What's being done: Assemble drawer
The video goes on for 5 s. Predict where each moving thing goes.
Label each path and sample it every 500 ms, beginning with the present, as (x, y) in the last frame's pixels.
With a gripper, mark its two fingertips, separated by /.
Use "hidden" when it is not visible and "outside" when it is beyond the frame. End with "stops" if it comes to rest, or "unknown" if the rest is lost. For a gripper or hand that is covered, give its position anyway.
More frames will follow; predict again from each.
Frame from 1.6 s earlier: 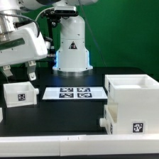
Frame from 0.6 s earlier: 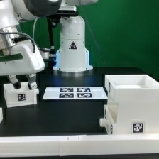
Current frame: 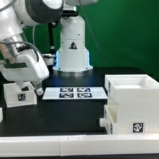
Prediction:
small white drawer with knob: (21, 94) (21, 96) (22, 97) (22, 98) (30, 97) (35, 94) (34, 94) (34, 94) (44, 94) (56, 93) (54, 93)
gripper: (26, 93)/(37, 94) (31, 99)/(43, 101) (36, 99)/(40, 100) (37, 99)/(38, 99) (43, 96)/(44, 96) (54, 91)/(55, 90) (53, 91)/(54, 91) (53, 92)/(54, 92) (66, 91)/(68, 91) (71, 88)/(72, 87) (73, 87)/(74, 87)

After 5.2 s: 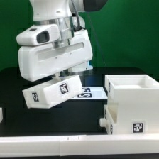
small white drawer with knob: (53, 92) (61, 92) (72, 94) (62, 104) (53, 113) (45, 121) (46, 122) (46, 122) (48, 118) (52, 112) (56, 105)
gripper: (63, 87)/(64, 87) (68, 87)/(69, 87) (65, 90)/(65, 89) (63, 94)/(64, 93) (56, 101)/(56, 100) (41, 116)/(41, 115) (40, 118)/(42, 113) (46, 122)/(48, 111) (45, 124)/(48, 112) (46, 119)/(47, 116) (53, 105)/(53, 104)

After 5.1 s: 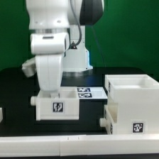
small white drawer with knob: (57, 104) (89, 96) (91, 99) (92, 102) (94, 104) (95, 105) (95, 105) (95, 105) (95, 104) (95, 103) (97, 104)
gripper: (56, 100)/(56, 99) (85, 94)/(85, 93) (83, 95)/(83, 94) (85, 99)/(84, 99) (87, 100)/(87, 100) (92, 101)/(92, 101) (90, 101)/(90, 101) (90, 102)/(89, 101) (88, 102)/(88, 102) (88, 102)/(88, 101) (90, 100)/(90, 100)

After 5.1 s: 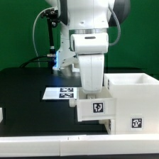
small white drawer with knob: (97, 104) (104, 100) (101, 103) (100, 103) (99, 104) (99, 104) (100, 104) (105, 103) (111, 103) (120, 104) (127, 104)
gripper: (91, 101)/(91, 100) (98, 99)/(98, 98) (97, 99)/(97, 98) (90, 96)/(90, 89) (62, 95)/(63, 87) (42, 99)/(47, 90) (68, 106)/(71, 97) (66, 107)/(70, 97) (87, 101)/(89, 92) (96, 99)/(98, 90) (86, 96)/(90, 87)

